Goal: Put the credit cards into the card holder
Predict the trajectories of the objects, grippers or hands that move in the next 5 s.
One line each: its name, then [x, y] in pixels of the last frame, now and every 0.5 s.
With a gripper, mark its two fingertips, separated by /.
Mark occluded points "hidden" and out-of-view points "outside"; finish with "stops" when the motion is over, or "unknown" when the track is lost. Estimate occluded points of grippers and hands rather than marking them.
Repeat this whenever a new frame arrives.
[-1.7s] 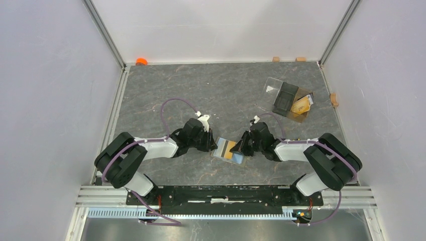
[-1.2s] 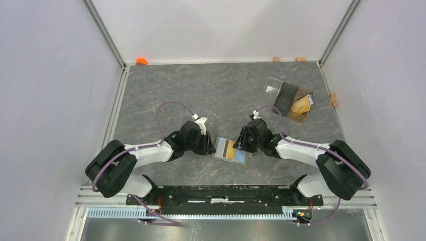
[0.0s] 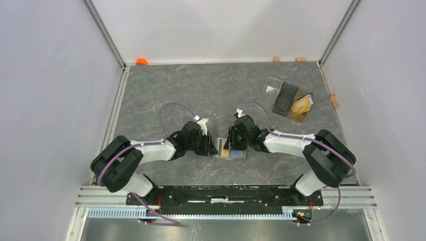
robot's left gripper: [215, 152]/[218, 152] [214, 151]/[219, 151] [214, 149]/[219, 149] [214, 149]/[219, 149] [215, 149]/[220, 150] [216, 148]/[220, 149] [214, 146]/[219, 147] [217, 144]/[221, 145] [220, 144]/[224, 145] [222, 145]/[225, 145] [224, 142]/[230, 142]
robot's right gripper: [224, 148]/[229, 148] [226, 141]/[234, 141] [239, 145]/[244, 145] [239, 146]/[243, 146] [235, 144]/[237, 144] [230, 147]/[234, 146] [227, 145]/[232, 145] [228, 143]/[231, 142] [231, 143]/[231, 143] [232, 145]/[232, 145] [231, 147]/[231, 147]

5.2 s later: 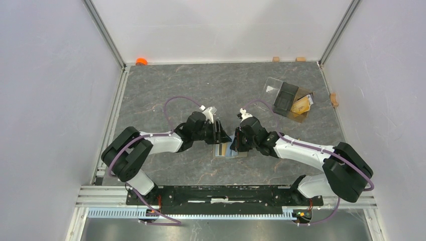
robot's left gripper: [225, 140]/[231, 140] [226, 140]/[233, 140] [225, 140]/[230, 139] [225, 140]/[229, 140] [226, 140]/[229, 140] [226, 141]/[227, 141] [228, 141]/[228, 141] [229, 141]/[229, 141] [218, 138]/[225, 138] [209, 140]/[219, 141] [205, 140]/[216, 141]
robot's right gripper: [231, 147]/[231, 147] [231, 148]/[231, 148] [232, 148]/[232, 148] [232, 149]/[232, 149] [229, 150]/[230, 150] [231, 152]/[232, 152] [230, 152]/[232, 152] [228, 151]/[228, 152] [234, 154]/[234, 154] [242, 151]/[244, 151] [254, 130]/[268, 131]

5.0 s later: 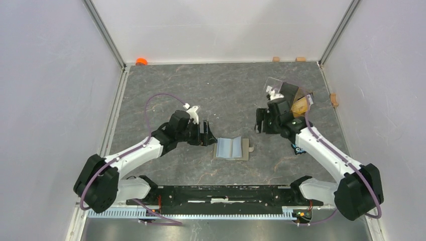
orange credit card: [301, 105] [301, 105] [301, 105] [302, 105] [303, 104] [304, 103] [306, 100] [298, 91] [240, 126] [220, 139] [219, 135]
robot's left gripper: [204, 139]/[216, 140] [192, 120]/[207, 121] [191, 125]/[206, 127] [194, 127]/[208, 128] [194, 127]/[208, 128] [195, 128]/[208, 129] [195, 128]/[208, 129] [197, 126]/[210, 128] [209, 128]/[219, 134] [218, 143]/[218, 143] [218, 140]/[218, 140]
robot's right gripper: [256, 128]/[270, 128] [299, 104]/[319, 107] [302, 105]/[320, 106] [306, 107]/[322, 109] [310, 106]/[320, 107] [312, 105]/[316, 106] [316, 102]/[316, 102] [298, 83]/[298, 83] [235, 120]/[235, 120] [224, 135]/[225, 134] [227, 135]/[234, 129]

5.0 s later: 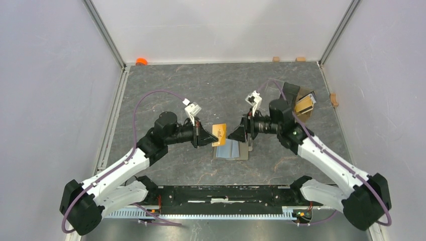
orange credit card: [219, 134] [222, 129] [224, 131] [233, 142] [236, 148] [237, 149] [237, 148] [236, 148] stops
robot's left gripper: [218, 139]/[218, 139] [221, 133]/[221, 133] [215, 135]/[223, 138] [209, 144]/[220, 145] [211, 148]/[220, 148] [213, 146]/[221, 147] [213, 145]/[220, 146] stops
robot's right gripper: [228, 136]/[233, 131] [223, 132]/[223, 131] [225, 133]/[225, 133] [234, 144]/[234, 144] [237, 151]/[237, 151] [237, 152]/[237, 152] [237, 150]/[237, 150] stops

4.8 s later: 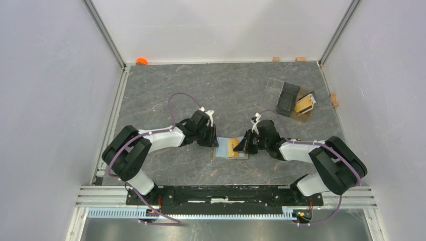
robot's right gripper: [235, 150]/[235, 150] [232, 149]/[232, 149] [229, 150]/[230, 150] [232, 146]/[238, 147] [230, 149]/[237, 149] [226, 150]/[233, 151] [223, 148]/[231, 148] [232, 134]/[242, 133] [236, 141]/[240, 141] stops

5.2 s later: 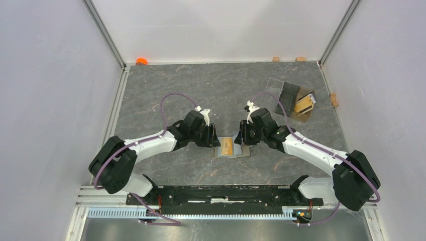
robot's left gripper: [213, 144]/[220, 145] [214, 144]/[220, 145] [213, 145]/[220, 145] [213, 145]/[220, 146] [212, 146]/[219, 146] [208, 144]/[218, 145] [196, 119]/[211, 121] [187, 119]/[202, 120] stops
robot's right gripper: [235, 141]/[239, 141] [236, 142]/[240, 142] [236, 142]/[240, 142] [232, 146]/[235, 146] [222, 152]/[228, 151] [223, 135]/[236, 131] [289, 99]/[308, 101] [303, 102]/[320, 104] [307, 104]/[322, 107] [312, 104]/[325, 106] [308, 102]/[322, 105]

